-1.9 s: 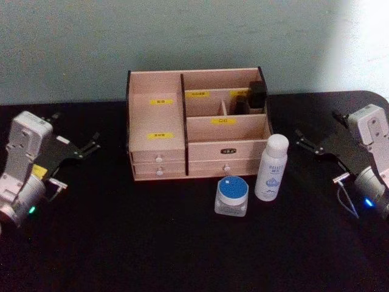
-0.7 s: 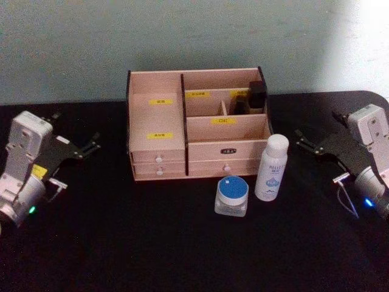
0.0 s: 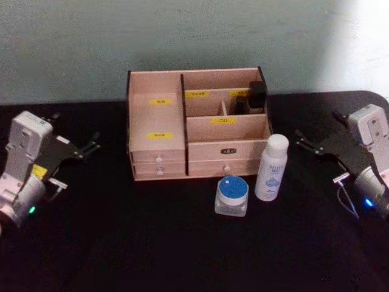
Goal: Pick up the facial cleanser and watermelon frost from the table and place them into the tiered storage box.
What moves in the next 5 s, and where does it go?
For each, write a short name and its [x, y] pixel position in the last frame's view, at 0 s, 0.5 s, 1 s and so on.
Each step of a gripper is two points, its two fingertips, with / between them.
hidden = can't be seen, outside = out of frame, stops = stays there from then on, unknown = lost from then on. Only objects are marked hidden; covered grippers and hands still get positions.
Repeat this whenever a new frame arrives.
white spray bottle: [271, 169] [271, 169] [271, 169] [271, 169] [271, 169] [271, 169] [271, 169] [271, 169] [270, 169] [273, 160] [274, 128]
robot's right gripper: [300, 131]/[335, 111] [300, 131]/[335, 111] [306, 147]/[341, 127] [296, 181]/[328, 159] [274, 186]/[304, 165] [260, 174]/[291, 156] [254, 167]/[284, 149] [256, 166]/[282, 150] [260, 163]/[278, 152] [264, 158]/[282, 147] [266, 120]/[284, 107]

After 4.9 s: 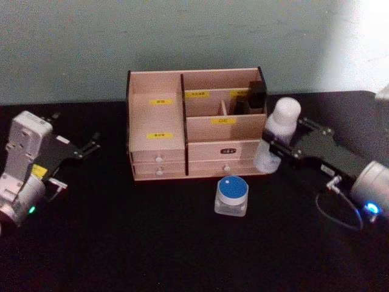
white spray bottle: [277, 136] [260, 97] [238, 85] [218, 75] [212, 74] [210, 77] [211, 85] [211, 91] [210, 94] [209, 98] [209, 99]
robot's right gripper: [267, 130]/[286, 118] [248, 90]/[267, 78] [224, 72]/[242, 61] [208, 70]/[225, 59] [201, 68]/[218, 57] [200, 70]/[217, 60] [200, 78]/[217, 68] [201, 87]/[217, 77] [201, 93]/[217, 83] [197, 95]/[221, 80] [195, 96]/[223, 79]

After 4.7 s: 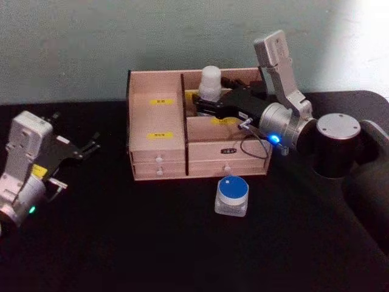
robot's right gripper: [196, 96]/[223, 79] [196, 93]/[224, 76] [211, 110]/[238, 89] [227, 157]/[251, 130] [237, 190]/[256, 159] [238, 205]/[257, 176] [233, 205]/[252, 177] [225, 202]/[244, 175] [225, 201]/[244, 174] [226, 197]/[241, 177] [227, 196]/[240, 177]

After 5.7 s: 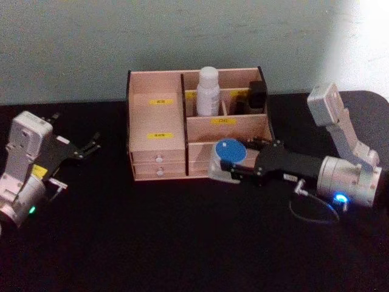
clear jar with blue lid: [227, 161] [203, 131] [176, 104] [165, 105] [158, 109] [158, 114] stops
robot's right gripper: [224, 162]/[238, 142] [201, 121]/[217, 103] [171, 102]/[186, 85] [152, 100]/[168, 83] [151, 107]/[167, 91] [151, 113]/[167, 97] [150, 115]/[168, 96] [148, 117]/[170, 94] [148, 98]/[171, 75] [174, 65]/[201, 44] [242, 63]/[274, 47]

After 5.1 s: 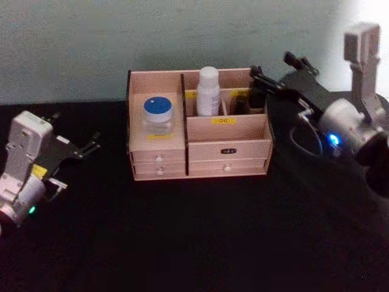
robot's right gripper: [254, 68]/[287, 55] [286, 103]/[321, 94] [286, 129]/[320, 120] stops

